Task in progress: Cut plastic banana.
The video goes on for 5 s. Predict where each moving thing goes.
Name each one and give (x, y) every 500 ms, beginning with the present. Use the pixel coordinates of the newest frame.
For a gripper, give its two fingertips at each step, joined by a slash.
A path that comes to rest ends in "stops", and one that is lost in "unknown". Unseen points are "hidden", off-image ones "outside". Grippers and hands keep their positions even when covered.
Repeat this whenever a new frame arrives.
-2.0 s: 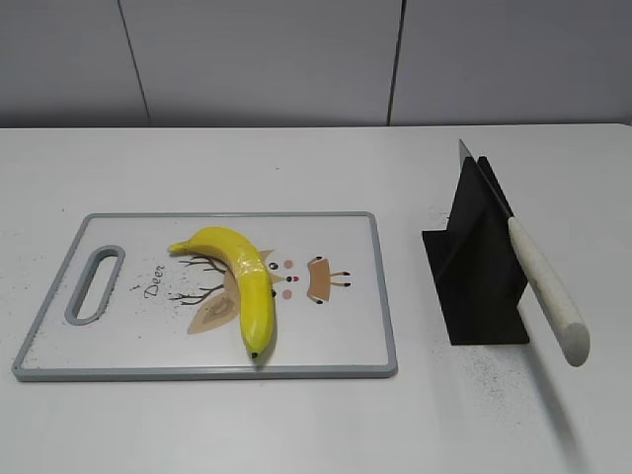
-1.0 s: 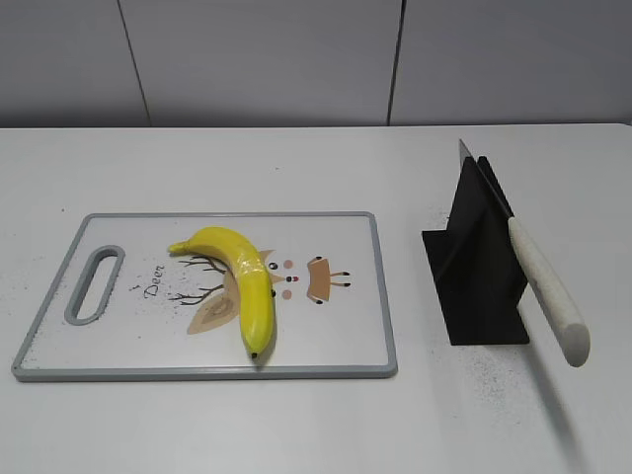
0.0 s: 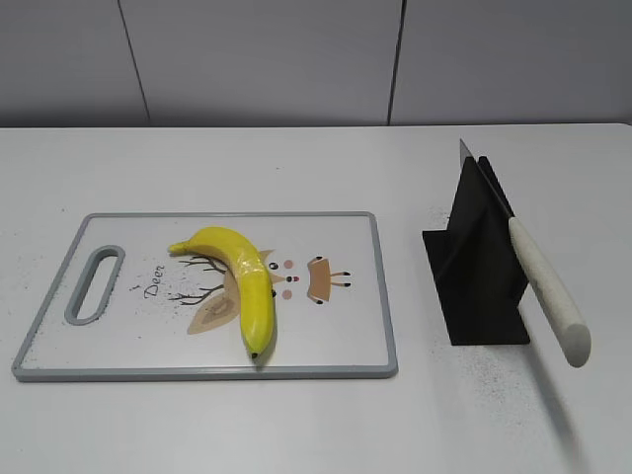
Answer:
white-handled knife: (510, 233) (510, 233) (510, 233) (510, 233) (512, 235) (523, 208) (514, 127) (436, 102) (368, 129) (307, 179) (284, 179)
robot's left gripper: outside outside outside outside outside outside outside outside outside (92, 91)/(91, 152) (150, 157)/(142, 204)
robot's right gripper: outside outside (608, 268)/outside (514, 308)/(591, 303) (533, 325)/(554, 324) (538, 291)/(560, 291) (551, 177)/(573, 177) (536, 166)/(545, 153) (470, 153)/(471, 139) (418, 192)/(414, 179) (389, 187)/(386, 174)

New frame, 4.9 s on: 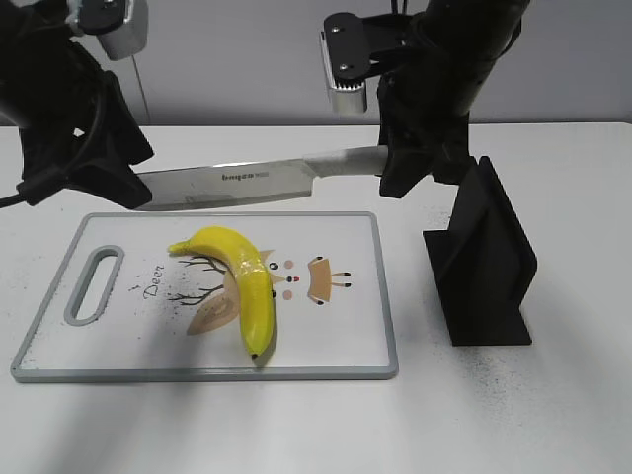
white-handled knife: (286, 179) (270, 184) (268, 216) (268, 248) (268, 231) (285, 184) (303, 137) (321, 90) (400, 71) (515, 123) (528, 148)
robot's left gripper: (148, 153)/(140, 204) (148, 197)/(147, 200) (157, 219)/(157, 219) (173, 277)/(173, 278) (164, 263)/(164, 264) (149, 203)/(148, 216) (148, 156)/(160, 211) outside/(55, 120) outside outside outside
robot's right gripper: (391, 188)/(388, 175) (368, 193)/(366, 181) (361, 208)/(359, 196) (357, 272)/(355, 261) (360, 249)/(358, 238) (376, 201)/(373, 189) (381, 199)/(380, 187) (386, 138)/(396, 130) (425, 123)/(443, 121) (539, 196)/(562, 196) (552, 261)/(574, 262)

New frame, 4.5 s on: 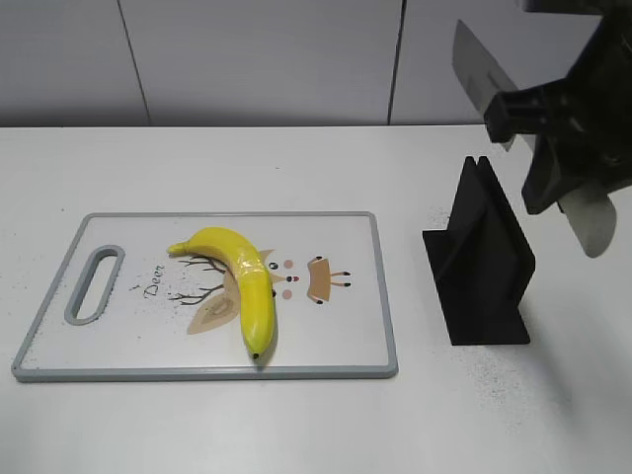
white-handled knife: (519, 125) (528, 148) (537, 171) (523, 196) (504, 220) stops
robot's right gripper: (542, 198)/(565, 199) (551, 262)/(573, 262) (559, 257)/(581, 257) (539, 268)/(560, 268) (522, 293)/(542, 291) (494, 257)/(575, 251) (584, 179)/outside outside outside stops

